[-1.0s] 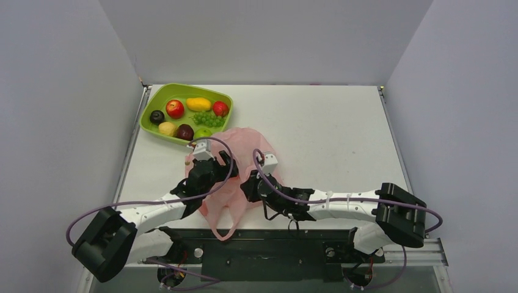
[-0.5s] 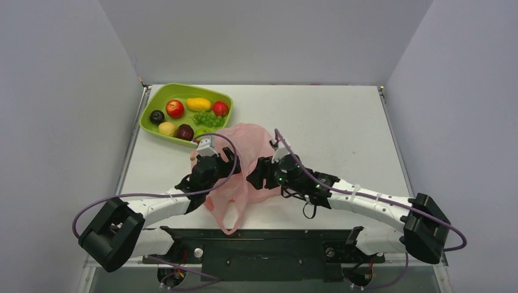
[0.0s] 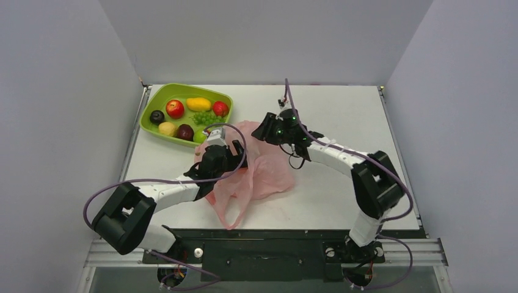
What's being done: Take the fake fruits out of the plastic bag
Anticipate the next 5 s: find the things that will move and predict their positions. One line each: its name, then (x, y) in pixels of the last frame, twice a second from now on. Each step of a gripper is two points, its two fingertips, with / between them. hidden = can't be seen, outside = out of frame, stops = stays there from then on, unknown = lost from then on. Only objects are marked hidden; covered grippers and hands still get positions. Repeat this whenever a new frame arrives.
pink plastic bag: (246, 168) (245, 170) (246, 170) (247, 169) (247, 169) (247, 169) (245, 168) (247, 170) (261, 161) (301, 153) (316, 151)
yellow-green fake pear: hidden hidden (241, 157) (238, 162) (239, 163) (239, 166) (236, 164) hidden (224, 168) (205, 157) (195, 151)
robot's left gripper: (231, 157)/(249, 154) (231, 164)/(250, 161) (233, 166)/(245, 164) (235, 172)/(243, 171) (225, 171)/(242, 167) (228, 164)/(245, 157) (234, 163)/(248, 157) (231, 169)/(245, 166) (219, 174)/(232, 171) (198, 163)/(213, 159) (192, 155)/(204, 148)
robot's right gripper: (252, 135)/(259, 137) (248, 149)/(251, 151) (248, 154)/(249, 154) (261, 148)/(262, 148) (256, 148)/(257, 149) (255, 152)/(256, 152) (253, 152)/(254, 152) (258, 158)/(259, 158) (282, 154)/(283, 154) (333, 157)/(336, 158) (331, 146)/(343, 150)

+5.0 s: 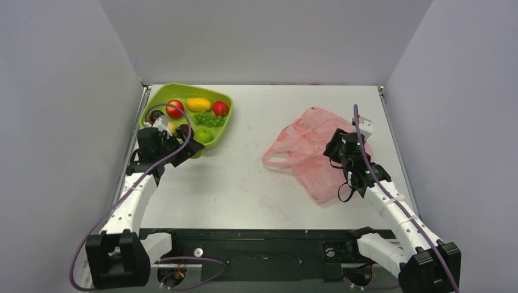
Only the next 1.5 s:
yellow-green fake pear: (194, 151) (198, 122) (206, 115) (215, 124)
robot's left gripper: (191, 154)/(203, 146) (190, 122)/(201, 114) (189, 112)/(207, 105) (183, 108)/(204, 102)

